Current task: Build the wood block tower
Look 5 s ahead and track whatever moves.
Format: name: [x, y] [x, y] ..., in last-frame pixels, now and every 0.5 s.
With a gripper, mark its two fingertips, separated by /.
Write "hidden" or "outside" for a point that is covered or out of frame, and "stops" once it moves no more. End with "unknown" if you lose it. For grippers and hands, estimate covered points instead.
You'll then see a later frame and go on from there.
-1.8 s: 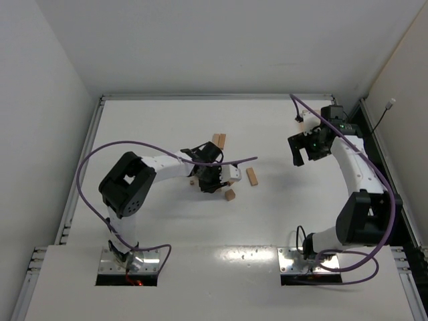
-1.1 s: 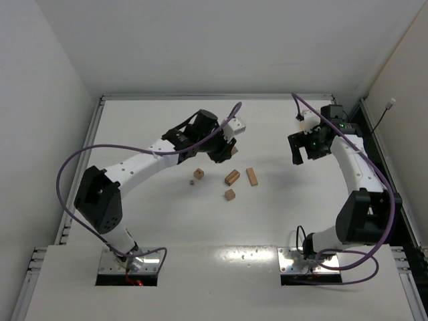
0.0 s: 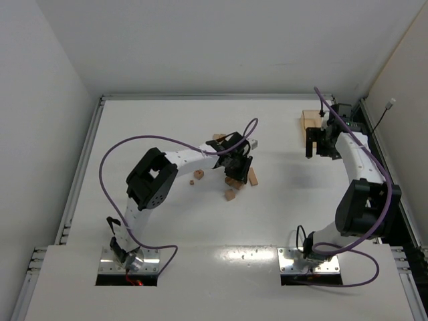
long wooden block: [239, 182] [235, 180] [240, 177] [244, 176] stops
dark-edged wooden prism: [232, 177] [228, 174] [227, 173] [227, 173] [222, 171] [217, 170] stops
robot's left gripper: [244, 182]/[247, 183] [237, 179]/[240, 179] [244, 175]/[247, 175] [243, 174]/[251, 176] [239, 173]/[255, 176] [210, 142]/[232, 141] [171, 127]/[193, 121] [167, 125]/[188, 118] [167, 125]/[187, 118] [168, 130]/[187, 122] [168, 131]/[188, 123]
robot's right gripper: [308, 156]/[329, 157] [308, 156]/[327, 157] [307, 156]/[326, 156] [306, 156]/[325, 156] [303, 155]/[321, 156] [268, 166]/[284, 165] [243, 172]/[264, 170] [232, 171]/[253, 170] [235, 175]/[256, 175] [239, 180]/[258, 181] [239, 179]/[256, 181]

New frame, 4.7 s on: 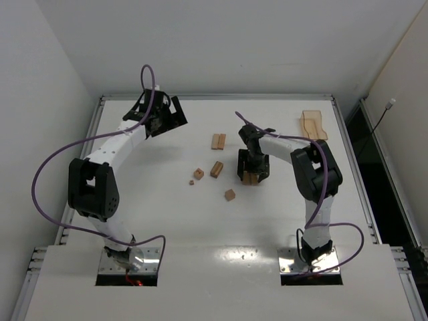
long wooden block: [247, 177] [247, 177] [247, 176] [242, 170] [223, 147] [216, 142] [216, 138] [216, 139] [215, 140] [215, 140] [221, 136]
long wooden block: [253, 177] [253, 177] [253, 177] [248, 170] [229, 147] [223, 142] [222, 138] [222, 139] [222, 140] [221, 141] [227, 136]
robot's left gripper: [168, 129]/[187, 121] [169, 131]/[188, 123] [170, 132]/[189, 124] [165, 140]/[185, 132] [155, 135]/[175, 126] [155, 134]/[175, 126] [155, 135]/[175, 126] [157, 134]/[177, 126] stops
robot's right gripper: [242, 180]/[256, 181] [240, 179]/[256, 180] [244, 178]/[253, 178] [242, 169]/[251, 170] [219, 141]/[228, 142] [215, 140]/[223, 141] [213, 134]/[222, 135] [213, 140]/[222, 140] stops

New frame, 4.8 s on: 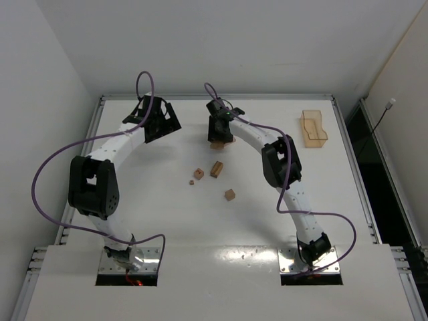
long wooden block: [215, 140] [234, 126] [268, 126] [289, 131] [291, 132] [291, 132] [291, 132] [286, 134] [273, 139] [250, 144] [227, 152]
long wooden block: [221, 141] [240, 127] [274, 127] [295, 132] [297, 133] [297, 133] [297, 133] [292, 136] [279, 141] [256, 145] [233, 153]
long wooden block: [217, 140] [217, 140] [217, 140] [217, 140] [219, 141] [223, 144] [226, 145] [223, 145] [210, 146] [192, 149] [180, 152]
long wooden block: [227, 142] [227, 142] [227, 142] [227, 142] [228, 143] [231, 145] [233, 147] [229, 147] [216, 147] [198, 149] [186, 152]
robot's left gripper: [159, 136]/[179, 127] [166, 135]/[186, 130] [196, 147]/[214, 149] [216, 134]/[232, 139] [221, 137]/[236, 143] [231, 143]/[246, 150] [226, 144]/[240, 151] [224, 146]/[231, 149] [212, 146]/[219, 147] [190, 153]/[198, 153] [182, 154]/[190, 153]
robot's right gripper: [213, 141]/[221, 141] [217, 137]/[226, 138] [283, 115]/[292, 119] [285, 129]/[294, 132] [289, 129]/[298, 132] [288, 129]/[297, 132] [288, 129]/[297, 132] [281, 133]/[290, 136] [275, 136]/[284, 139] [238, 152]/[247, 153] [228, 146]/[236, 147]

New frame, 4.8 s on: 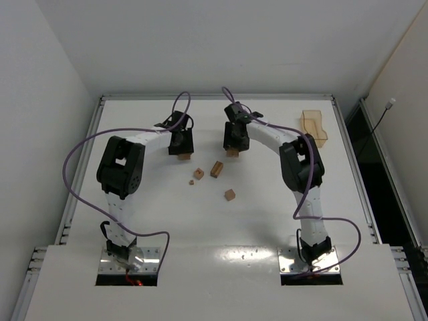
long wooden block: [230, 148] [222, 158] [216, 165] [219, 163] stops
long wooden block: [236, 149] [228, 158] [222, 165] [225, 163] stops
long wooden block: [181, 152] [179, 151] [177, 151] [177, 151] [177, 151] [189, 151] [212, 155] [217, 159] [218, 160] stops
long wooden block: [187, 152] [185, 151] [183, 151] [183, 151] [183, 151] [195, 150] [218, 155] [223, 159] [224, 160] stops
dark-edged wooden prism: [217, 169] [212, 174] [208, 179] stops
robot's left gripper: [182, 154]/[191, 153] [182, 154]/[190, 153] [178, 153]/[187, 152] [178, 153]/[187, 152] [178, 154]/[186, 153] [188, 144]/[197, 142] [215, 159]/[224, 159] [216, 162]/[225, 162] [218, 162]/[227, 161] [219, 164]/[228, 163] [222, 164]/[231, 163]
robot's right gripper: [228, 149]/[236, 150] [221, 162]/[229, 162] [214, 166]/[222, 166] [215, 164]/[226, 164] [210, 159]/[231, 158] [265, 125]/[283, 127] [285, 147]/[302, 150] [287, 151]/[304, 155] [286, 153]/[302, 157] [284, 156]/[301, 161] [284, 156]/[300, 161]

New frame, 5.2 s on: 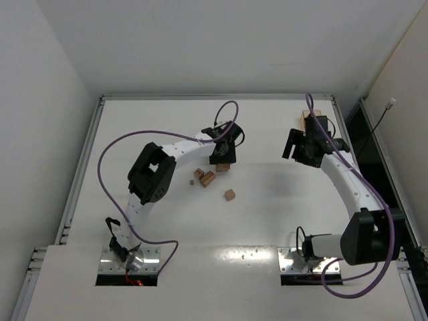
robot's left gripper: [222, 164]/[231, 163] [221, 164]/[230, 163] [221, 164]/[230, 163] [213, 167]/[232, 166] [215, 168]/[229, 167] [216, 165]/[232, 164] [220, 160]/[229, 160] [217, 158]/[233, 158] [214, 161]/[230, 160] [213, 166]/[231, 167] [218, 157]/[236, 157]

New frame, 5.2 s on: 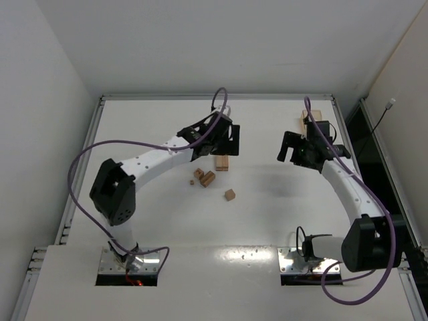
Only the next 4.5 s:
wooden cube with dark marking: [199, 174] [199, 174] [199, 174] [199, 174] [199, 174] [199, 174] [201, 170] [216, 141] [220, 144] [221, 147]
robot's left gripper: [217, 148]/[237, 150] [142, 119]/[162, 110] [112, 131]/[130, 118] [116, 135]/[133, 122] [117, 139]/[133, 125] [119, 140]/[135, 127] stops
robot's right gripper: [277, 158]/[298, 162] [235, 169]/[249, 152] [213, 152]/[227, 136] [199, 177]/[206, 165] [195, 177]/[202, 167] [195, 177]/[201, 168] [198, 173]/[200, 170] [213, 141]/[218, 140] [219, 144]/[224, 144] [218, 147]/[222, 147]

